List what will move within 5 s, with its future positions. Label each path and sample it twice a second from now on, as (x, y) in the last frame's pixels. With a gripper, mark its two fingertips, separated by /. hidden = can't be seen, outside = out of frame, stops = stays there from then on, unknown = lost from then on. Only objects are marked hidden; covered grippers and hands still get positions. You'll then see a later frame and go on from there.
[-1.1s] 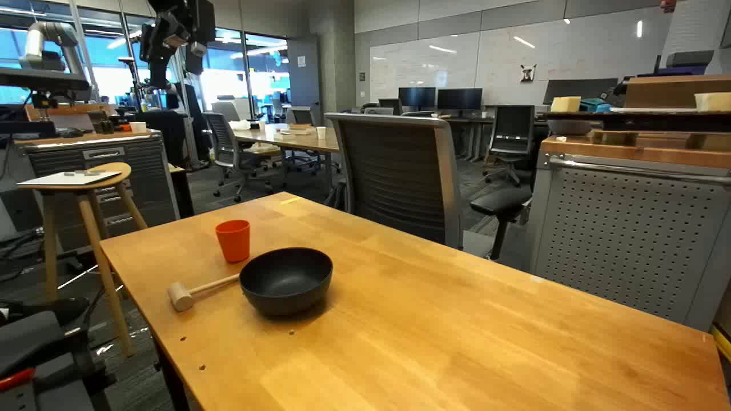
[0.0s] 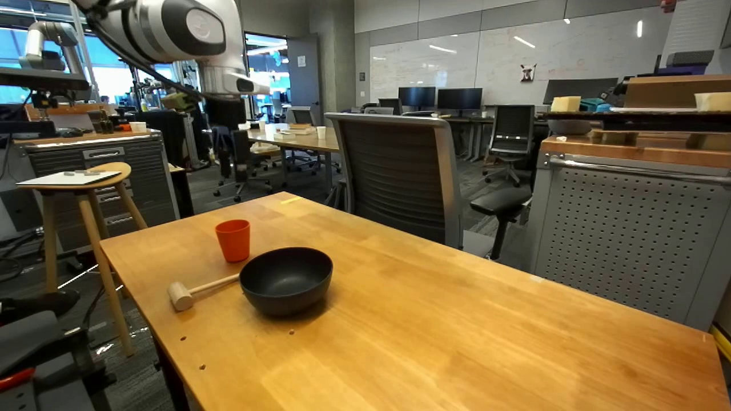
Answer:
orange plastic cup: (233, 241) (233, 241) (228, 241) (229, 242) (230, 242) (229, 242) (227, 243) (228, 244) (262, 211) (274, 225) (276, 257)
gripper: (242, 182)/(228, 176) (260, 229)/(250, 220) (248, 244)/(243, 232) (247, 234)/(243, 221) (247, 213)/(243, 201) (236, 235)/(236, 222) (225, 256)/(226, 249) (229, 248)/(229, 246) (257, 211)/(257, 210) (290, 194)/(290, 194) (270, 248)/(271, 247)

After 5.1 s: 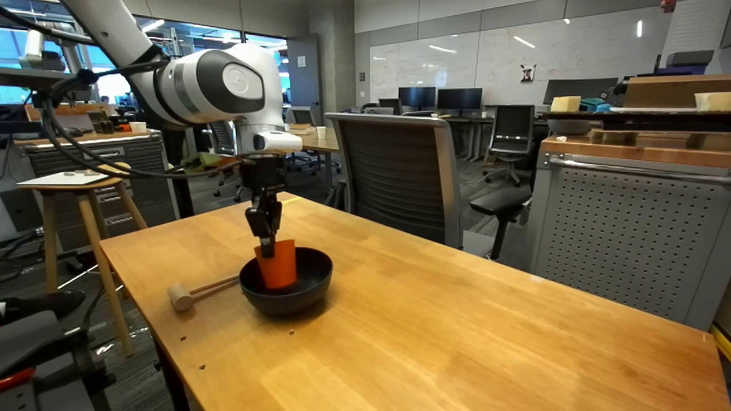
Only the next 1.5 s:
gripper: (270, 258)/(271, 257) (277, 260)/(283, 253) (273, 214)/(283, 211) (234, 142)/(231, 141)

